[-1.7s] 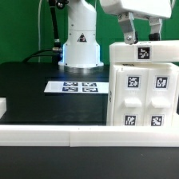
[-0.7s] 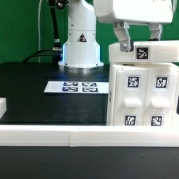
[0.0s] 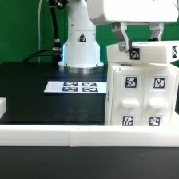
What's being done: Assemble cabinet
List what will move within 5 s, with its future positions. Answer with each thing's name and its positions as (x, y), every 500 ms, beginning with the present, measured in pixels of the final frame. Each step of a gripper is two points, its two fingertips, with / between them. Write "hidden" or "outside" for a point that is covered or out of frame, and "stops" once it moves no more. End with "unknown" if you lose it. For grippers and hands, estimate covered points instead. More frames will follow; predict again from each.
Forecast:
white cabinet top: (144, 52) (144, 52) (144, 52) (146, 53) (145, 53) (145, 53) (148, 52) (149, 52) (149, 54) stops
white cabinet body with doors: (141, 100) (140, 100) (140, 100) (142, 99) (144, 99) (145, 100) (146, 100) stops
gripper: (128, 51)/(152, 49) (130, 50)/(150, 49) (128, 51)/(152, 49) (125, 51)/(156, 48) (129, 52)/(161, 48) (132, 52)/(160, 47) (142, 52)/(158, 47) (148, 51)/(152, 48) (150, 50)/(149, 48) (152, 36)/(154, 28) (148, 37)/(165, 28)

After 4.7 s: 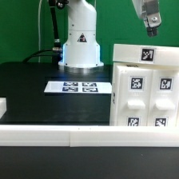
gripper: (153, 36)/(155, 27) (143, 38)/(172, 27) (131, 42)/(173, 30) (128, 46)/(174, 37) (130, 45)/(170, 37) (137, 45)/(164, 40) (138, 50)/(153, 45) (138, 57)/(153, 52) (139, 56)/(151, 52) (135, 56)/(155, 52) (131, 56)/(161, 53)

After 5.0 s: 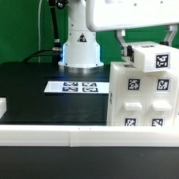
gripper: (131, 56)/(161, 53) (135, 55)/(168, 53) (140, 55)/(167, 55) (144, 55)/(164, 57) (147, 55)/(164, 57) (149, 42)/(172, 39) (148, 37)/outside (150, 38)/outside (145, 36)/outside (140, 33)/outside (147, 35)/(168, 31)

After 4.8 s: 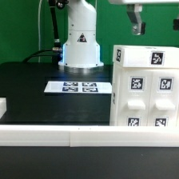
white cabinet body with doors: (146, 100) (146, 100) (146, 100) (146, 100) (146, 100) (145, 98) (144, 98) stops
gripper: (143, 34)/(173, 31) (150, 40)/(160, 34) (153, 40)/(149, 34) (155, 50)/(146, 41) (152, 55)/(143, 45) (146, 49)/(144, 46) (144, 47)/(144, 47) (145, 46)/(149, 44) (144, 47)/(160, 43) (138, 49)/(158, 45) (135, 57)/(156, 53)

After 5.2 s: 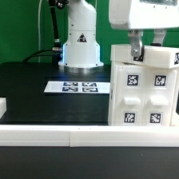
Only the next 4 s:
white cabinet top: (146, 56) (147, 56) (148, 56) (147, 56) (144, 56) (145, 56) (146, 56) (144, 56) (142, 56)
white cabinet body with doors: (143, 97) (142, 97) (143, 97) (143, 97) (143, 97) (143, 97) (143, 97) (141, 98) (139, 98)
gripper: (140, 55)/(154, 53) (137, 55)/(156, 54) (133, 54)/(162, 55) (132, 54)/(164, 56) (133, 54)/(161, 56) (138, 54)/(156, 56) (144, 54)/(151, 56) (148, 53)/(147, 55) (150, 52)/(150, 56)

